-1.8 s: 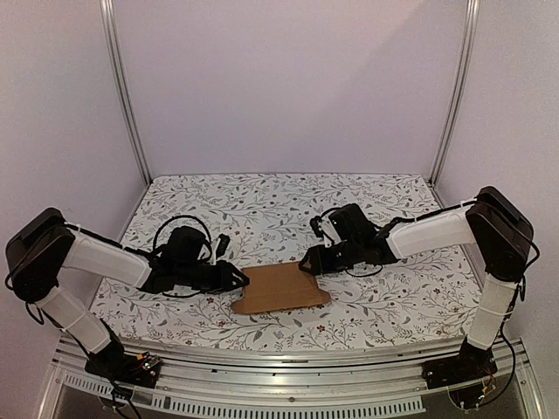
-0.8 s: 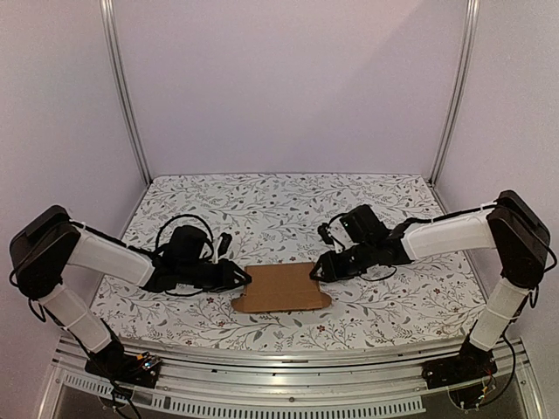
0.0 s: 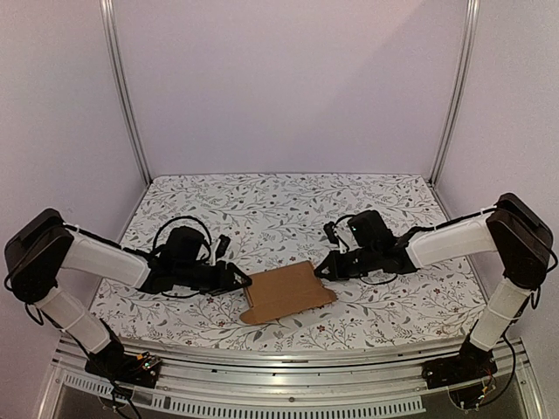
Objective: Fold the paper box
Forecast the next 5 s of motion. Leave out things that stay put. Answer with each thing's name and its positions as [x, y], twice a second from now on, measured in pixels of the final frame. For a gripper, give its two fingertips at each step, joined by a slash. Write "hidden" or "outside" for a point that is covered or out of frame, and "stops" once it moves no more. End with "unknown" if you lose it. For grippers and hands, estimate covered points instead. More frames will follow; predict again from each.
brown cardboard box: [286, 293] [290, 297] [291, 298] [291, 298] [292, 299] [292, 297] [289, 288] [283, 292] [273, 315] [271, 317] [269, 319]
robot's left gripper: [240, 285]/[250, 281] [240, 296]/[251, 289] [252, 303]/[262, 291] [259, 304]/[265, 292] [260, 307]/[264, 296] [261, 305]/[264, 293] [260, 283]/[261, 272] [250, 288]/[251, 279] [246, 303]/[245, 294] [244, 304]/[242, 295] [243, 306]/[240, 297]
robot's right gripper: [316, 274]/[317, 274] [321, 277]/[321, 277] [321, 277]/[321, 277] [321, 277]/[321, 277] [320, 278]/[323, 278] [330, 268]/[347, 263] [346, 270]/[361, 236] [367, 307]/[366, 248] [351, 319]/[340, 286] [327, 331]/[312, 308] [314, 332]/[305, 320]

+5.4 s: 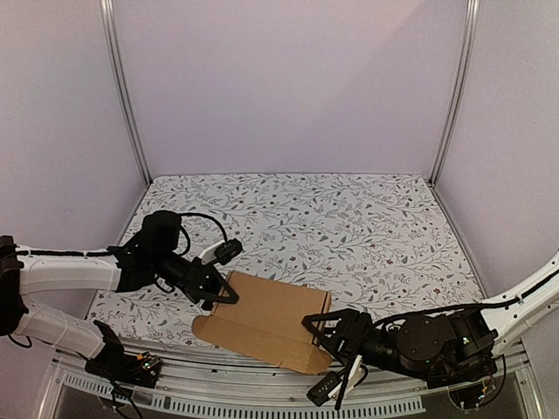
brown cardboard box: [267, 320] [279, 307] [302, 286] [285, 280] [278, 272] [276, 256] [269, 244] [266, 241] [263, 241] [260, 238] [261, 234]
robot's left gripper: [241, 309]/[236, 300] [230, 292]/[233, 285] [210, 251]/[219, 250] [211, 253]/[221, 257] [213, 258]/[223, 266] [215, 253]/[210, 266] [225, 252]/[218, 267] [223, 251]/[220, 259] [223, 250]/[218, 258] [216, 248]/[210, 257] [218, 243]/[211, 251]
robot's right gripper: [311, 332]/[303, 321] [320, 328]/[316, 311] [335, 311]/[338, 284] [318, 309]/[317, 287] [317, 292]/[313, 275] [323, 273]/[314, 259] [317, 259]/[305, 249] [313, 262]/[302, 253] [323, 265]/[309, 247] [354, 262]/[352, 237] [325, 270]/[325, 245]

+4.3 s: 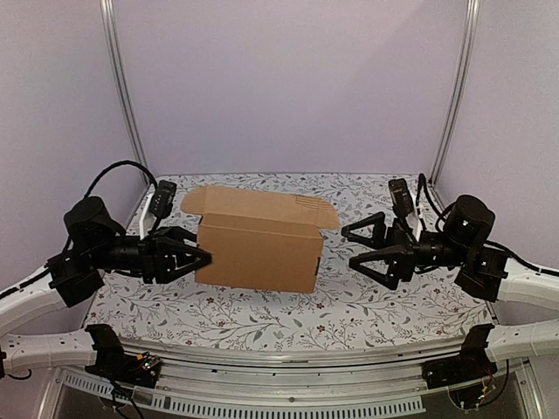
brown cardboard box: [259, 239] [261, 237] [261, 231] [261, 228] [263, 230] [274, 245] [283, 276] [277, 278] [275, 278] stops
robot's left gripper: [216, 248]/[211, 257] [218, 245]/[213, 254] [218, 240]/[211, 248] [219, 239]/[211, 247] [218, 239]/[211, 247] [208, 236]/[206, 249] [202, 238]/[224, 244] [211, 253]/[233, 260] [223, 264]/[236, 268] [220, 260]/[232, 265] [224, 263]/[230, 266]
robot's right gripper: [351, 261]/[343, 232] [331, 276]/[331, 251] [314, 260]/[312, 236] [306, 254]/[302, 236] [306, 251]/[302, 238] [309, 266]/[311, 250] [312, 297]/[316, 276] [302, 302]/[307, 281] [302, 301]/[306, 280] [301, 305]/[305, 284] [300, 306]/[304, 286]

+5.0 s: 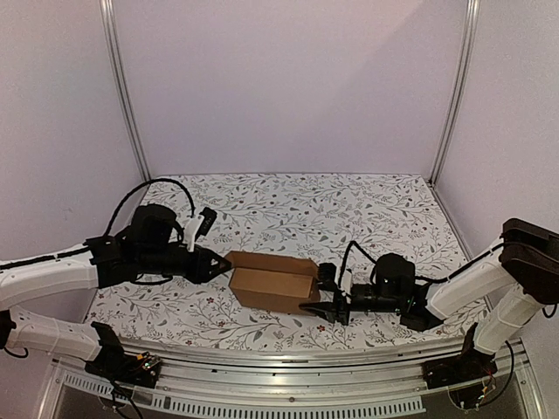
brown cardboard box: [274, 283] [273, 285] [274, 285] [273, 288] [271, 293] [271, 293] [270, 293] [274, 292] stops
robot's left gripper: [224, 263]/[230, 266] [229, 266]/[232, 267] [232, 267]/[232, 267] [231, 268]/[231, 268] [232, 275]/[232, 275] [232, 275]/[232, 275] [231, 275]/[231, 275] [233, 280]/[233, 280] [234, 276]/[234, 277] stops

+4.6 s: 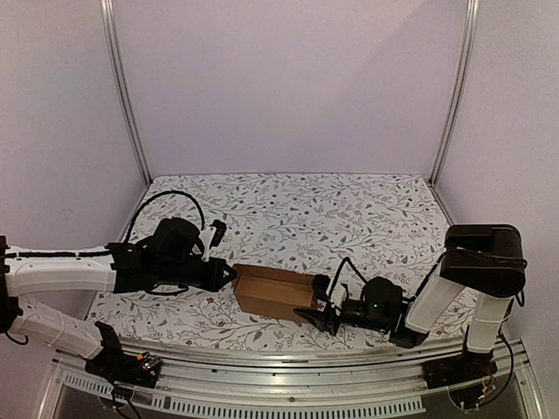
brown cardboard box: [275, 292] [276, 292] [278, 292] [282, 294] [285, 297] [286, 299] [287, 301] [290, 299] stops
robot's left gripper: [236, 276]/[236, 276] [237, 275]/[237, 275] [239, 276]/[239, 276] [243, 279]/[243, 279] [247, 282]/[247, 282] [249, 280]/[249, 281] [250, 280]/[250, 280] stops
robot's right gripper: [295, 308]/[304, 291] [295, 308]/[304, 291] [295, 308]/[305, 289] [296, 307]/[310, 284] [298, 310]/[319, 278] [307, 303]/[328, 270] [325, 280]/[349, 247] [344, 287]/[365, 262] [341, 291]/[357, 279] [336, 294]/[346, 286] [337, 293]/[340, 291]

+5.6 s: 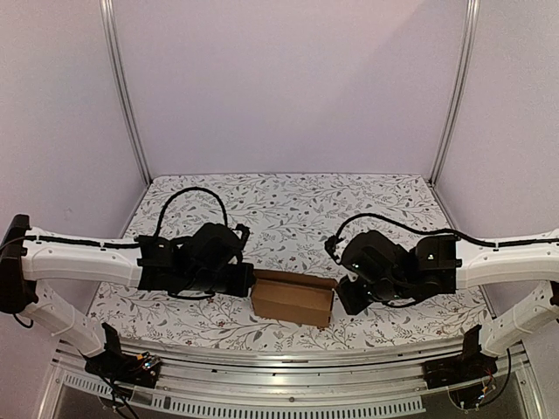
robot's right gripper: [338, 291]/[338, 291] [334, 288]/[334, 288] [330, 287]/[330, 287] [329, 287]/[330, 287] [331, 288]/[331, 288] [332, 287]/[332, 287] [332, 288]/[332, 288] [331, 286]/[331, 286] [328, 285]/[328, 285] [325, 284]/[325, 284] [323, 284]/[324, 284]

